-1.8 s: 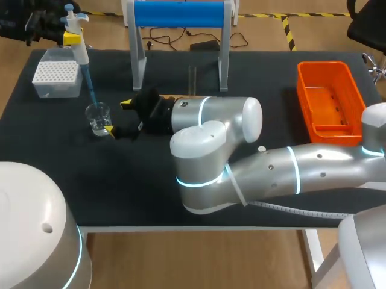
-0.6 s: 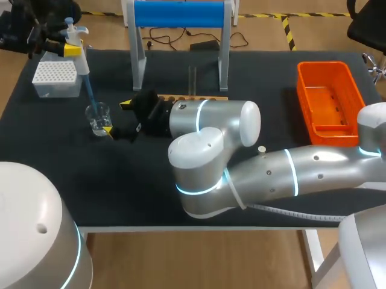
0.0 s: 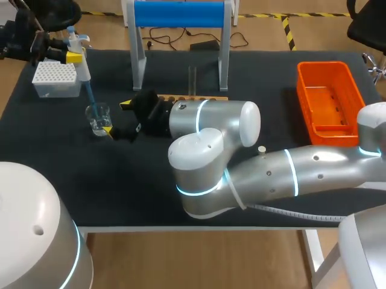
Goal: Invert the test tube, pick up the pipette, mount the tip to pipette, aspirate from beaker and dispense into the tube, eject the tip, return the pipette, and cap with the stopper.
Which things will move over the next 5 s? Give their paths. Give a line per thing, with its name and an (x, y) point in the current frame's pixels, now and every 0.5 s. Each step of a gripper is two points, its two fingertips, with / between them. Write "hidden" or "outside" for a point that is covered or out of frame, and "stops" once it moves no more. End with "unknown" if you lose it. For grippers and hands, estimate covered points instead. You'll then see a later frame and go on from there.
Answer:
robot's right gripper: (103, 129)/(118, 108) (103, 129)/(118, 108) (103, 129)/(118, 108) (103, 129)/(118, 108) (103, 129)/(118, 108) (101, 126)/(117, 104) (101, 116)/(116, 93) (102, 92)/(118, 68) (106, 60)/(119, 36) (97, 41)/(104, 18) (91, 36)/(92, 22)

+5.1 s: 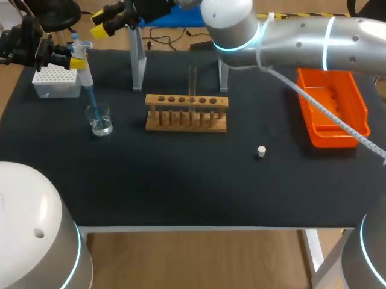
robot's right gripper: (90, 34)/(91, 24) (85, 30)/(85, 30) (76, 31)/(76, 31) (71, 34)/(71, 34) (69, 32)/(69, 32) (70, 34)/(70, 34) (70, 37)/(70, 37) (72, 41)/(72, 41) (72, 43)/(72, 43) (73, 33)/(75, 25) (107, 31)/(107, 10)

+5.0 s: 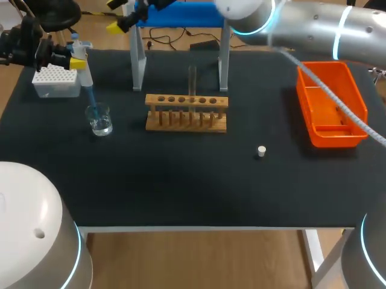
robot's right gripper: (107, 31)/(107, 10) (156, 37)/(153, 15) (193, 60)/(190, 38) (197, 74)/(193, 53) (198, 86)/(194, 66) (193, 89)/(190, 69) (191, 92)/(189, 71) (192, 92)/(189, 71) (190, 92)/(188, 72) (185, 92)/(183, 72) (180, 94)/(178, 74)

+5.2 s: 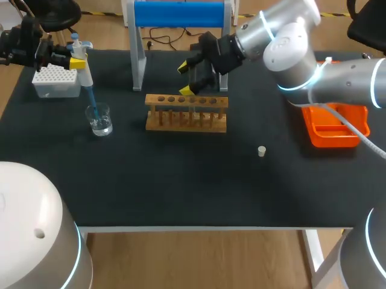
white pipette with blue tip: (84, 73) (84, 73) (84, 73) (84, 73) (84, 73) (86, 54) (88, 35) (126, 19) (173, 5) (189, 2) (192, 2)
robot's left gripper: (87, 57)/(86, 62) (87, 57)/(86, 62) (87, 57)/(86, 62) (87, 57)/(86, 62) (87, 57)/(86, 62) (86, 39)/(85, 45) (88, 17)/(87, 22) outside outside outside outside

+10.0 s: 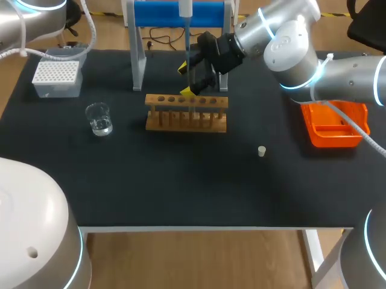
white pipette with blue tip: (186, 5) (186, 4) (190, 5) (190, 7) (189, 10) (189, 12) (190, 13) (190, 16) (191, 18) (191, 20) (191, 23)
robot's left gripper: outside outside outside outside outside outside outside outside outside/(197, 0) outside/(197, 4) (198, 3)/(197, 7)

